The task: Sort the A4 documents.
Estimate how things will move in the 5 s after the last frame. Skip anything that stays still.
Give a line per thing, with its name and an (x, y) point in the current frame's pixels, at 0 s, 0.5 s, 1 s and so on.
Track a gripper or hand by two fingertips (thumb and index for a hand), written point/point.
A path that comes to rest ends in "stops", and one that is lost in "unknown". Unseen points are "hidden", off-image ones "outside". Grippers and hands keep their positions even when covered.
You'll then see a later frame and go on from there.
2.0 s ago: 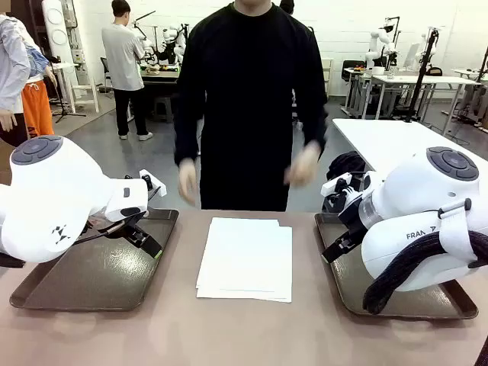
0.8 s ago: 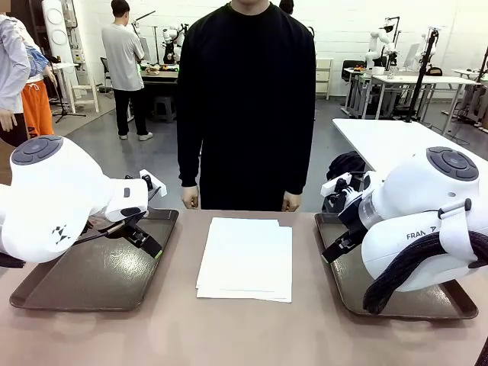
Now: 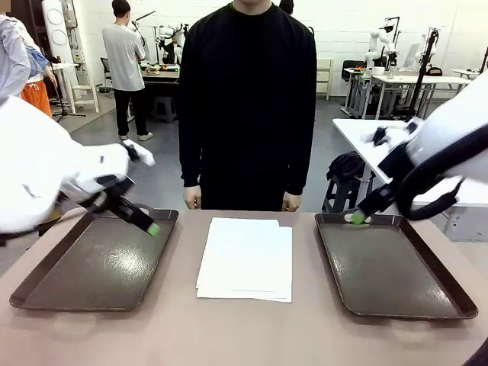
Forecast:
hand on the left: (199, 207)/(193, 209) (200, 207)/(194, 209) (200, 207)/(194, 209) (200, 207)/(194, 209) (200, 206)/(194, 209) (200, 206)/(194, 209) (205, 207)/(198, 211) (216, 212)/(203, 218) (228, 217)/(210, 223) (230, 219)/(210, 226) (225, 219)/(213, 216)
hand on the right: (283, 210)/(289, 211) (282, 210)/(288, 211) (282, 210)/(288, 211) (282, 210)/(288, 211) (282, 209)/(288, 211) (281, 209)/(287, 211) (279, 206)/(285, 211) (276, 198)/(282, 210) (272, 193)/(281, 212) (267, 197)/(278, 220) (271, 198)/(278, 220)
robot's left gripper: (158, 235)/(135, 219) (88, 206)/(68, 195) (61, 207)/(42, 201) (66, 198)/(49, 198) (61, 177)/(44, 179) (60, 181)/(44, 181) stops
robot's right gripper: (373, 214)/(350, 225) (394, 182)/(377, 184) (400, 188)/(390, 181) (405, 156)/(402, 147) (407, 150)/(405, 145) (402, 153)/(400, 149) stops

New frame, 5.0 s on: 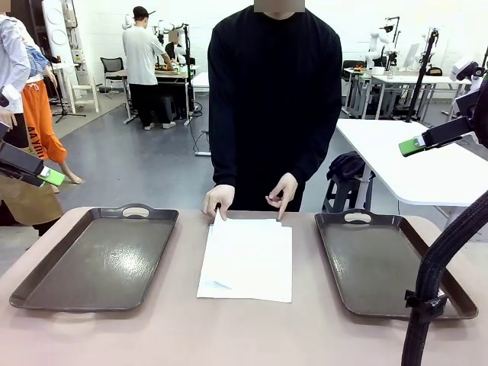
white A4 sheet: (242, 251) (239, 222) (238, 199) (238, 179) (239, 165) (239, 161) (242, 158) (247, 158) (252, 166) (255, 176) (256, 180)
hand on the left: (225, 219)/(213, 216) (218, 193)/(207, 195) (216, 175)/(205, 179) (216, 162)/(205, 167) (219, 155)/(207, 160) (223, 156)/(211, 161) (224, 155)/(215, 162) (207, 161)/(201, 169) (167, 177)/(155, 186) (141, 193)/(124, 207) (148, 190)/(128, 204)
hand on the right: (271, 198)/(278, 220) (274, 184)/(275, 201) (272, 173)/(273, 185) (268, 165)/(274, 172) (266, 160)/(273, 165) (271, 159)/(267, 166) (275, 153)/(262, 163) (277, 152)/(266, 164) (276, 161)/(278, 168) (276, 170)/(285, 174) (278, 172)/(288, 176)

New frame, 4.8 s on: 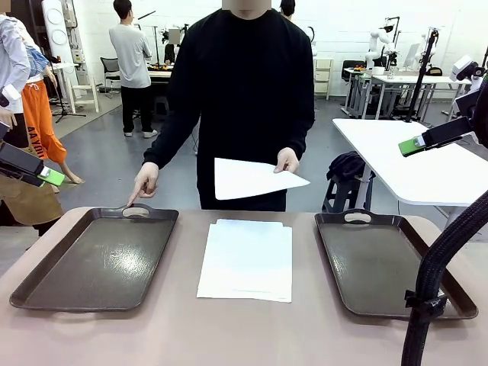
hand on the left: (146, 192)/(127, 207) (151, 188)/(130, 200) (156, 186)/(134, 198) (160, 186)/(137, 198) (160, 187)/(138, 199) (160, 187)/(138, 200) stops
robot's left gripper: (59, 182)/(43, 182) (59, 182)/(43, 182) (87, 179)/(68, 191) (153, 171)/(133, 193) (188, 162)/(172, 190) (218, 161)/(204, 190) (234, 154)/(224, 185) (231, 160)/(224, 192) (234, 165)/(230, 185) (232, 169)/(231, 174) (230, 171)/(230, 172)

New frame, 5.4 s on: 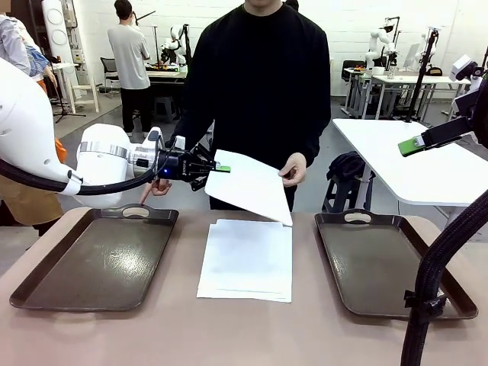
white A4 sheet: (249, 185) (244, 189) (238, 193) (233, 197) (197, 211) (161, 226) (135, 239) (119, 250) (116, 252) stops
hand on the left: (162, 189)/(141, 204) (164, 191)/(142, 205) (167, 193)/(143, 205) (169, 195)/(144, 205) (168, 194)/(143, 204) stops
hand on the right: (280, 174)/(284, 184) (283, 186)/(287, 193) (286, 197)/(291, 202) (290, 209)/(295, 211) stops
robot's left gripper: (230, 172)/(230, 172) (230, 171)/(230, 172) (230, 171)/(230, 172) (229, 179)/(229, 180) (180, 191)/(180, 192) (151, 206)/(151, 206) (128, 217)/(128, 218) (112, 233)/(112, 233) (107, 238)/(107, 238) (105, 234)/(102, 237) (104, 230)/(88, 242)

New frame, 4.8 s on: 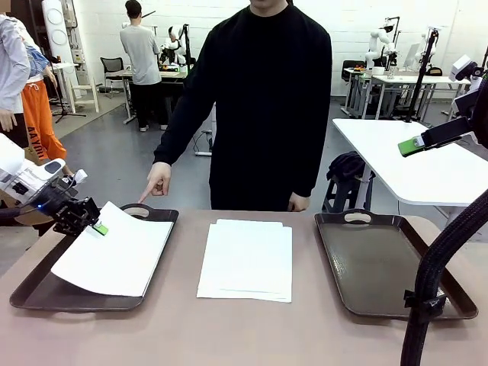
hand on the left: (165, 194)/(139, 202) (168, 185)/(144, 194) (193, 179)/(186, 183) (205, 199)/(200, 201) (206, 203)/(202, 204) (206, 202)/(202, 204) (207, 203)/(202, 204) (207, 203)/(202, 205) (208, 204)/(204, 208) (212, 204)/(207, 215) (215, 205)/(210, 218)
hand on the right: (290, 209)/(295, 211) (291, 209)/(296, 211) (292, 209)/(298, 211) (291, 209)/(297, 211) (292, 209)/(298, 211) (290, 209)/(296, 211) (288, 209)/(293, 211) (285, 209)/(291, 211) (282, 209)/(289, 214) (278, 210)/(286, 220) (274, 208)/(281, 221)
robot's left gripper: (107, 230)/(95, 240) (101, 231)/(79, 243) (100, 223)/(76, 237) (100, 225)/(76, 239) (100, 225)/(76, 239) (117, 219)/(93, 228) (132, 171)/(108, 169) (115, 165)/(99, 156) (109, 164)/(95, 156) stops

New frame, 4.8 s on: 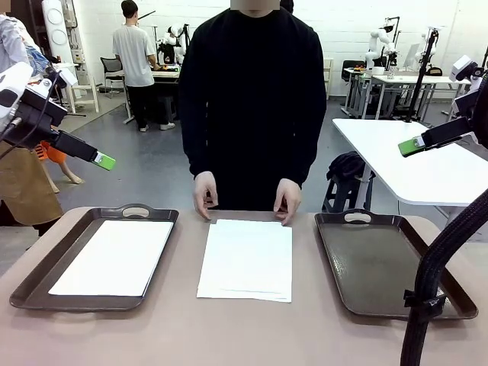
white A4 sheet: (246, 255) (241, 252) (236, 249) (236, 234) (243, 199) (249, 171) (252, 171) (256, 170) (256, 168) (253, 168) (250, 168)
hand on the left: (214, 204)/(210, 219) (216, 206)/(211, 216) (218, 208)/(211, 212) (218, 202)/(213, 204) (215, 183)/(214, 188) (214, 168)/(215, 175) (222, 166)/(217, 173) (231, 164)/(223, 170) (234, 163)/(226, 170) (230, 163)/(224, 170) (201, 180)/(187, 188)
hand on the right: (276, 210)/(284, 224) (272, 203)/(276, 216) (268, 196)/(269, 207) (267, 187)/(263, 197) (269, 174)/(260, 186) (270, 165)/(259, 177) (275, 166)/(267, 175) (283, 168)/(276, 174) (285, 167)/(277, 173) (282, 166)/(274, 173) (278, 164)/(270, 173)

